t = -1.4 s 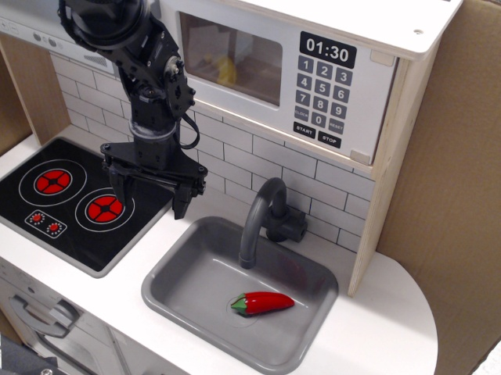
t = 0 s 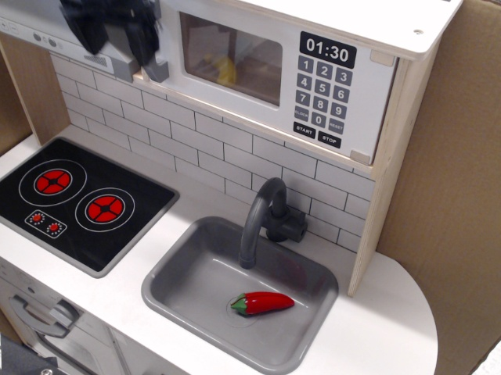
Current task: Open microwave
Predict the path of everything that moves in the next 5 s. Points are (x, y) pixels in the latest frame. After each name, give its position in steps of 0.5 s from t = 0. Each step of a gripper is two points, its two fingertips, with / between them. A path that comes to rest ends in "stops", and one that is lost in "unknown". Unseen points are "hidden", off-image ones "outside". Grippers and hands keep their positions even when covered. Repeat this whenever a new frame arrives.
white microwave door: (255, 73) (255, 73) (255, 73) (255, 73) (249, 80) (242, 89) (241, 91) (241, 91) (236, 103) (232, 137) (244, 166)
black robot gripper: (93, 53)/(145, 65) (100, 45)/(148, 55) (110, 40)/(151, 48) (131, 41)/(155, 48) (116, 65)/(135, 71) (81, 76)/(115, 86) outside outside (110, 77)/(164, 87) (112, 101)/(169, 114) (143, 132)/(202, 148)

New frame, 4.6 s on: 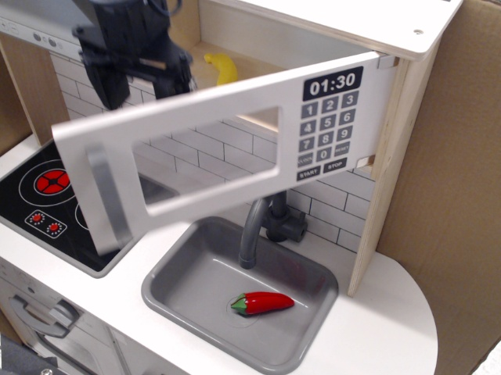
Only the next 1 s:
white microwave door: (231, 146) (247, 171) (264, 195)
black robot gripper: (113, 109)/(171, 123) (151, 138)/(210, 154) (189, 166)/(249, 186)

